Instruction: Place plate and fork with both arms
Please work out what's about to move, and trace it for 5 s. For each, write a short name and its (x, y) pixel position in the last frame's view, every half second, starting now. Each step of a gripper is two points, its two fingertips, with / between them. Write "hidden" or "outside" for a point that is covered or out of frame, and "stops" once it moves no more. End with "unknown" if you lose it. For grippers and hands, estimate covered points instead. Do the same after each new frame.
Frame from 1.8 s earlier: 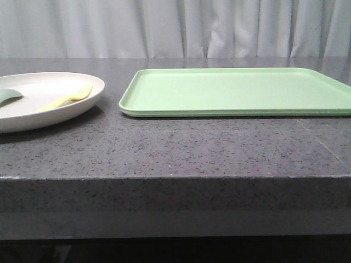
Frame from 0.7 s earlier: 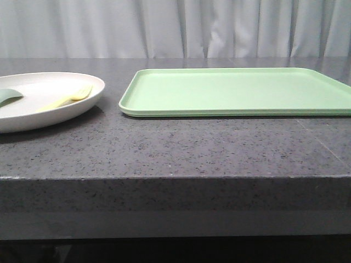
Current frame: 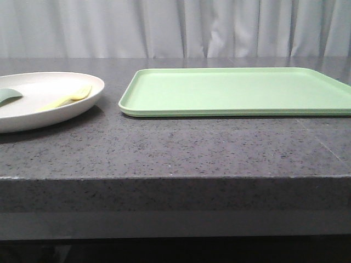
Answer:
white round plate: (37, 102) (37, 102) (37, 102) (37, 102) (37, 102) (37, 102) (38, 101) (41, 100) (69, 81) (117, 47) (157, 51)
yellow plastic fork: (66, 99) (66, 99) (66, 99) (66, 99) (66, 99) (66, 99) (66, 99) (68, 99) (98, 82) (153, 48) (192, 53)
grey-green spoon: (4, 97) (4, 97) (4, 97) (4, 97) (4, 97) (4, 97) (5, 97) (7, 95) (36, 78) (89, 47) (129, 52)
robot's left gripper: outside outside outside outside outside outside outside outside outside (28, 41)/(30, 40) (157, 53)/(158, 52)

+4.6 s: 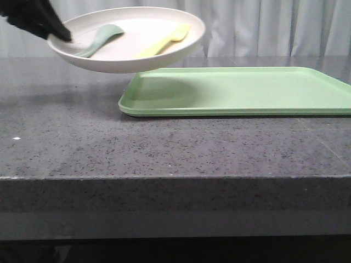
white round plate: (127, 40) (164, 54) (202, 68) (239, 82) stops
yellow plastic fork: (164, 42) (199, 56) (233, 69) (268, 83) (268, 83) (268, 83) (268, 83) (268, 83) (268, 83) (268, 83) (265, 76)
grey-green spoon: (99, 41) (136, 54) (173, 67) (210, 80) stops
robot's left gripper: (59, 38)/(60, 38) (167, 59)/(168, 58) (175, 74)/(176, 73) (172, 59)/(185, 51) (150, 23)/(150, 23) outside outside outside outside stops
robot's right gripper: outside outside outside outside outside outside outside outside (269, 25)/(304, 35) (249, 72)/(280, 80) (250, 79)/(274, 85)

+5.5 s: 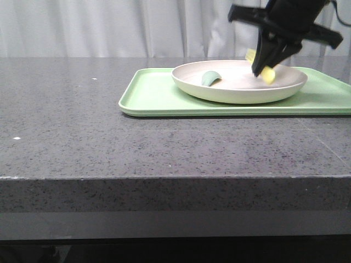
yellow plastic fork: (261, 66) (336, 49) (325, 91) stops
robot's right gripper: (261, 66)/(266, 68) (335, 48)/(341, 48) (322, 81)/(342, 82) outside outside outside stops

